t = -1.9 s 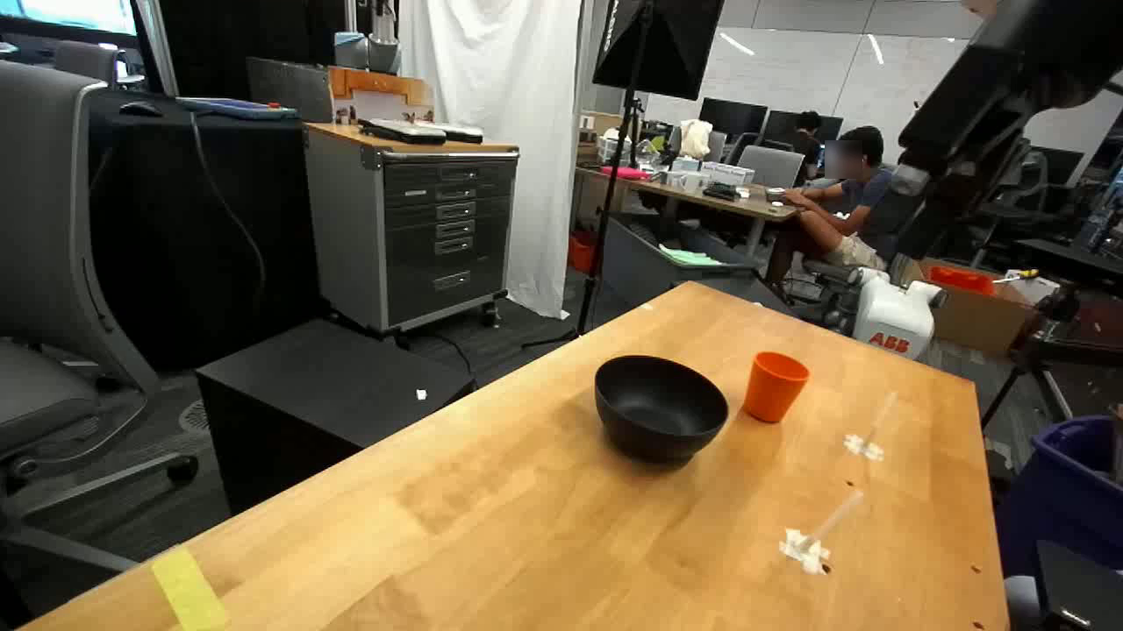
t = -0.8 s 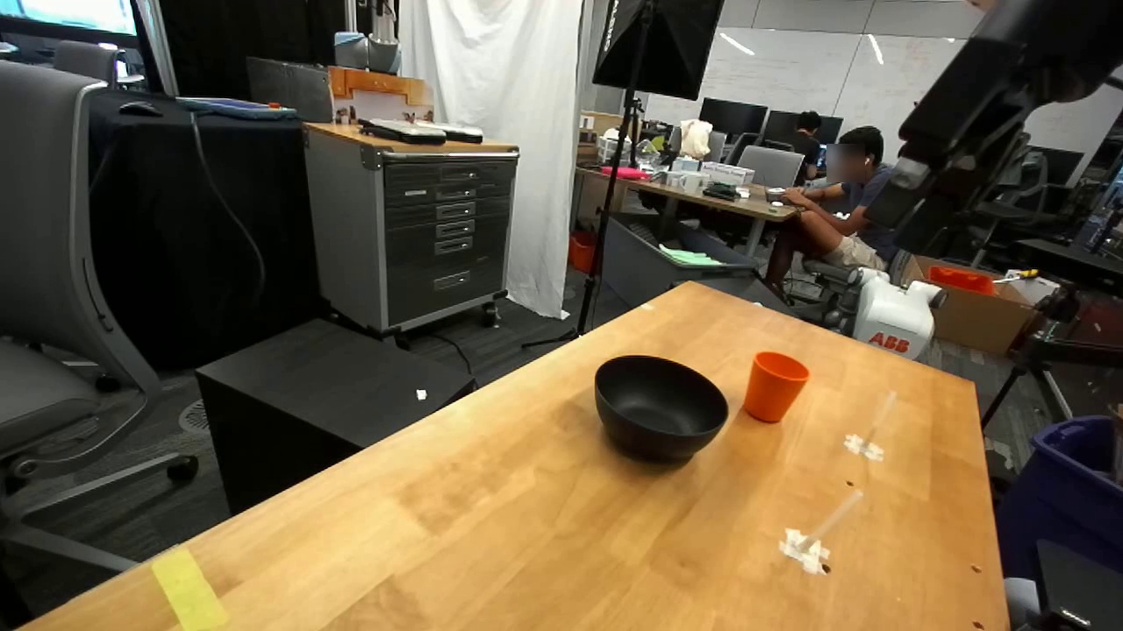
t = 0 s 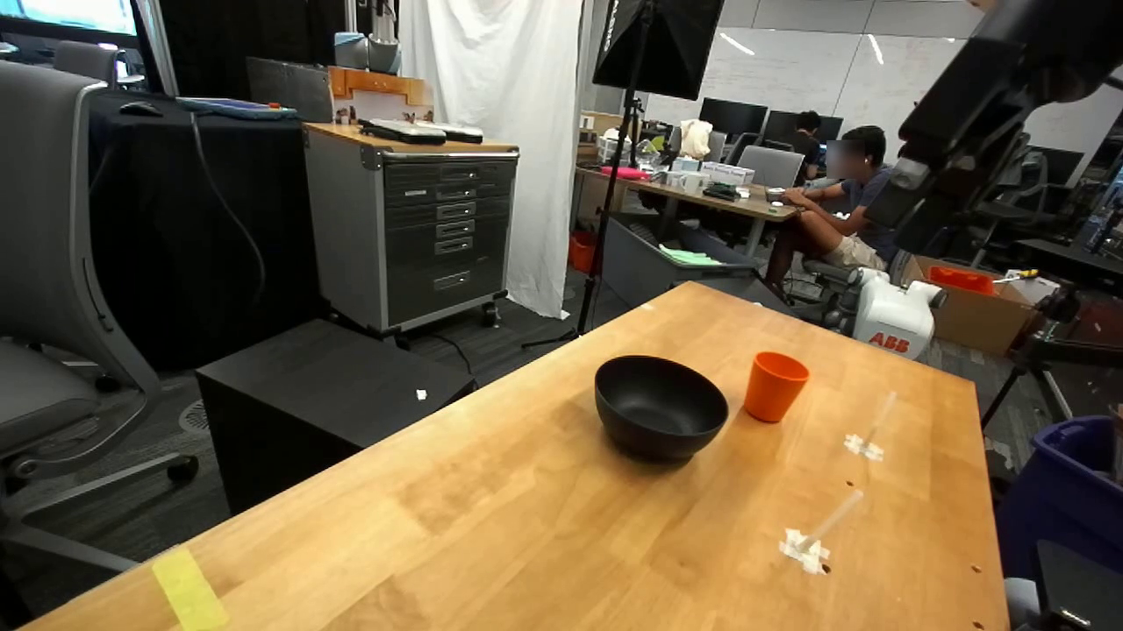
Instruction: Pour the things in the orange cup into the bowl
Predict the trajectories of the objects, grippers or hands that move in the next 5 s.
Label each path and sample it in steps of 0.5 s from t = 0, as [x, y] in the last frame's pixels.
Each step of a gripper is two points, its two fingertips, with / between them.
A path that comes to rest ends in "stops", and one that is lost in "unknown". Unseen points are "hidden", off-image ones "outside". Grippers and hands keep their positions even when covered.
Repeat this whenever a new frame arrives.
gripper: [904, 248]/[878, 226] [904, 248]/[878, 226] [903, 255]/[876, 234] [903, 260]/[873, 240] [900, 245]/[865, 222] [892, 227]/[847, 198] [878, 238]/[826, 212] [864, 258]/[809, 236] [865, 271]/[808, 251] [862, 291]/[804, 274] [856, 309]/[798, 295]

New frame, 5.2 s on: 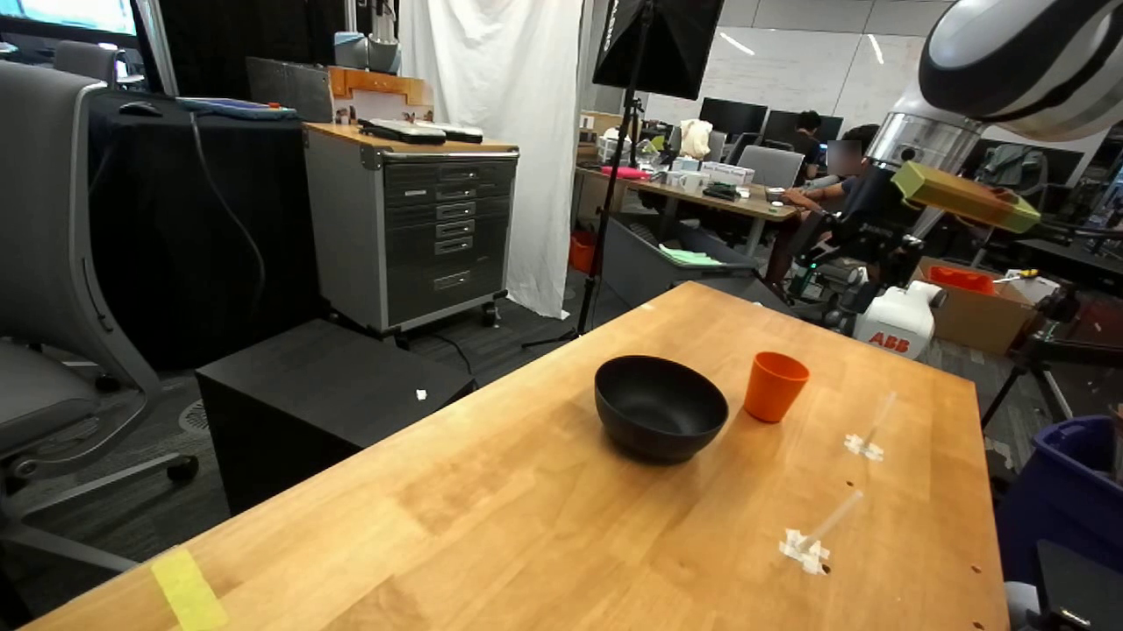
orange cup: [774, 386] [774, 386] [774, 386] [774, 386] [774, 386] [774, 386] [774, 386] [774, 386] [772, 384] [765, 378] [757, 369]
gripper: [855, 310]/[797, 296] [862, 310]/[803, 296] [868, 327]/[809, 315] [865, 344]/[806, 333] [850, 354]/[792, 343] [842, 366]/[784, 355] [836, 368]/[780, 358] [828, 374]/[772, 364] [807, 378]/[780, 373] [789, 373]/[786, 372] [783, 365]/[779, 364]

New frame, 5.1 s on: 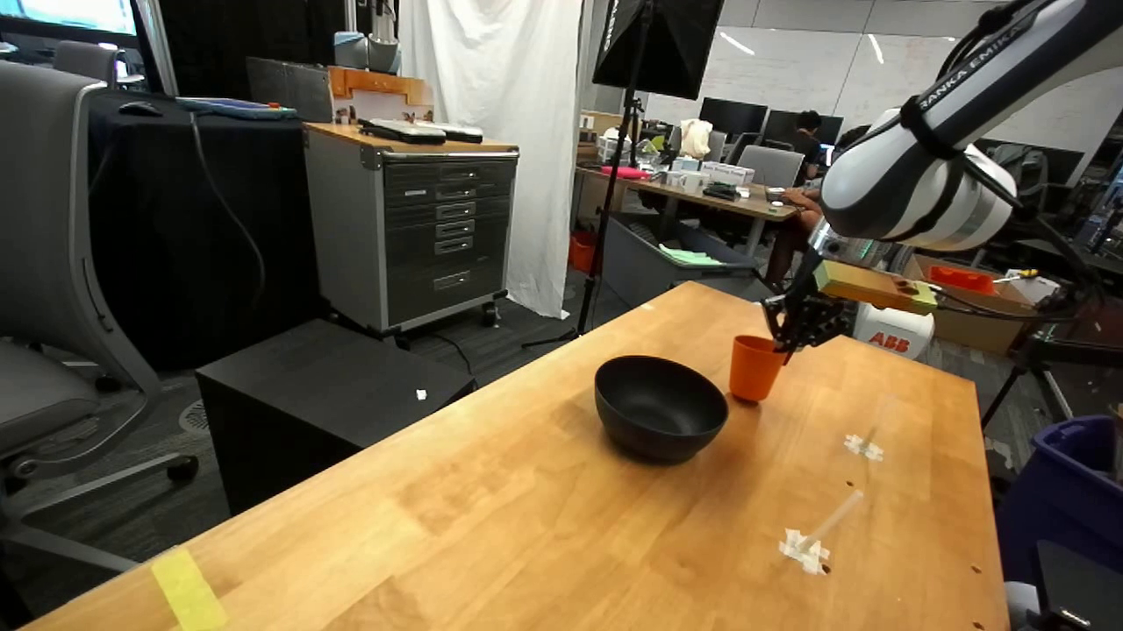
orange cup: [756, 368] [749, 355] [753, 351] [754, 334] [732, 324] [708, 315] [689, 306] [685, 296] stops
gripper: [781, 363]/[778, 362] [774, 350]/[771, 350] [775, 342]/[772, 342] [776, 329]/[773, 329] [750, 319]/[747, 319] [722, 303]/[718, 303] [711, 305]/[708, 305] [708, 295]/[704, 295] stops

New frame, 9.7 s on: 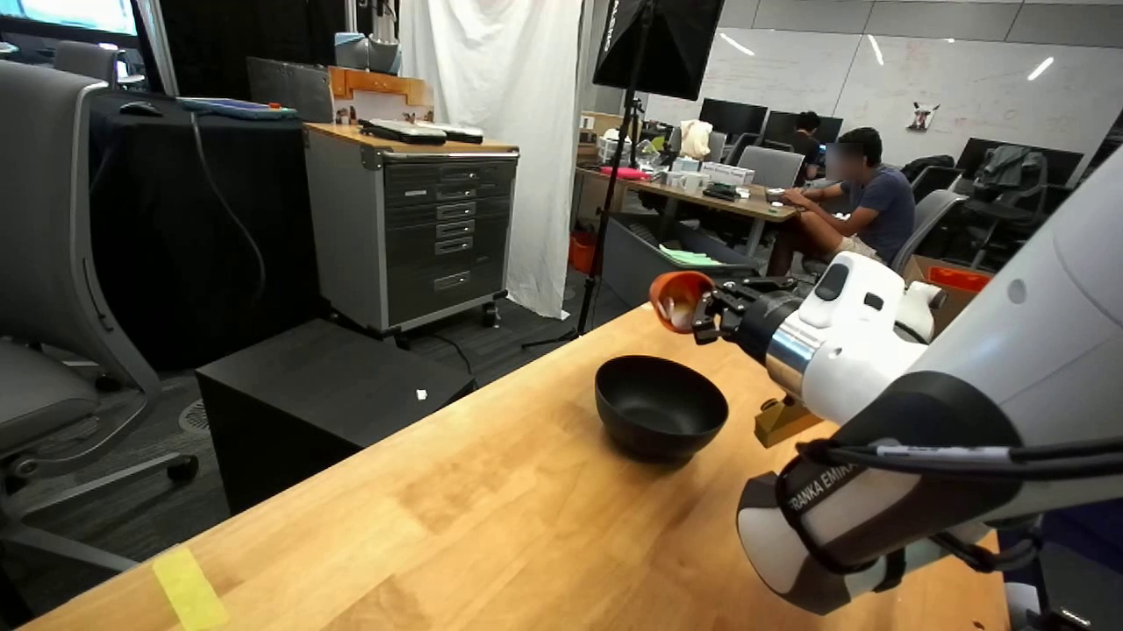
orange cup: [683, 301] [685, 300] [686, 296] [689, 290] [692, 287] [692, 285] [691, 285] [690, 284] [690, 280] [691, 276] [693, 269]
yellow and white chips: [679, 314] [681, 313] [683, 312] [684, 311] [687, 306] [687, 304] [686, 305] [685, 306] [677, 340] [661, 391] [655, 412]
gripper: [703, 289]/[700, 290] [705, 292]/[702, 294] [706, 283]/[702, 284] [712, 279]/[709, 280] [716, 276]/[713, 278] [716, 279]/[712, 280] [714, 282]/[710, 284] [713, 278]/[710, 280] [715, 272]/[711, 274] [716, 268]/[712, 270] [719, 262]/[715, 264]

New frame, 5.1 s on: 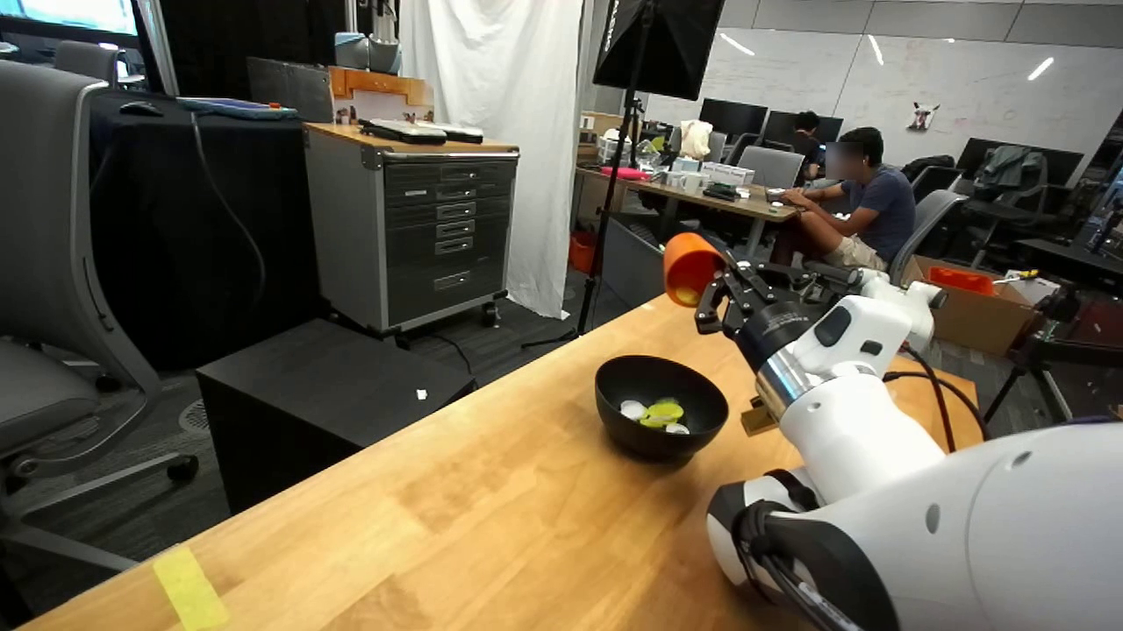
orange cup: [693, 268] [696, 263] [696, 247] [695, 230] [696, 241] [698, 253] [698, 256] [700, 246] [708, 236] [720, 230] [725, 231]
gripper: [718, 261]/[715, 263] [721, 256]/[717, 258] [722, 240]/[718, 242] [723, 214]/[718, 216] [724, 238]/[720, 240] [724, 253]/[720, 255] [723, 250]/[720, 251] [726, 239]/[721, 241] [735, 228]/[730, 230] [745, 222]/[740, 223] [748, 228]/[744, 229]

